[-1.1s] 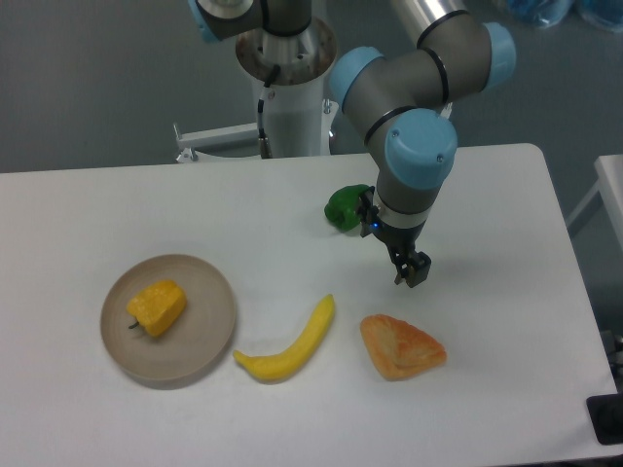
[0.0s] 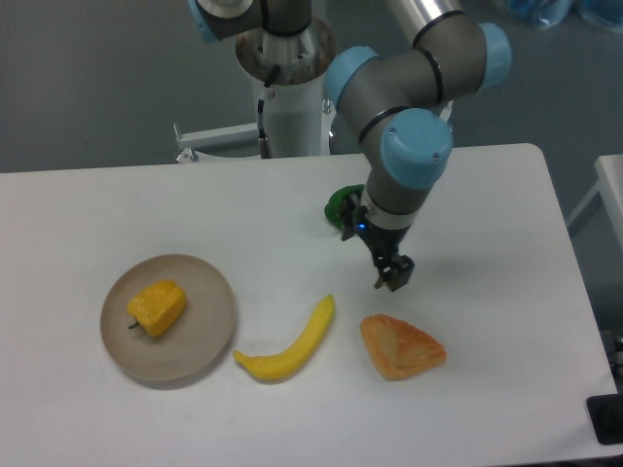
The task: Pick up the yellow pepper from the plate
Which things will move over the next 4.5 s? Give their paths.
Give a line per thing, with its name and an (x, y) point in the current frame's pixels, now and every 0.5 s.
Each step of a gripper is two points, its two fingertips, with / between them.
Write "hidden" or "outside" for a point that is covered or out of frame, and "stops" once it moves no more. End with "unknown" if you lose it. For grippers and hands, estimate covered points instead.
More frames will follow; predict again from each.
yellow bell pepper: (157, 307) (157, 307) (157, 307) (157, 307) (157, 307) (157, 307) (155, 307) (244, 270) (337, 244) (378, 256)
gripper: (383, 285)/(352, 241) (290, 278)/(254, 239) (222, 299)/(179, 269) (193, 311)/(152, 284) (180, 313)/(141, 285) (177, 319)/(146, 296) (156, 304)/(156, 304) (236, 286)/(235, 285) (353, 237)/(351, 236) (390, 261)/(389, 260)

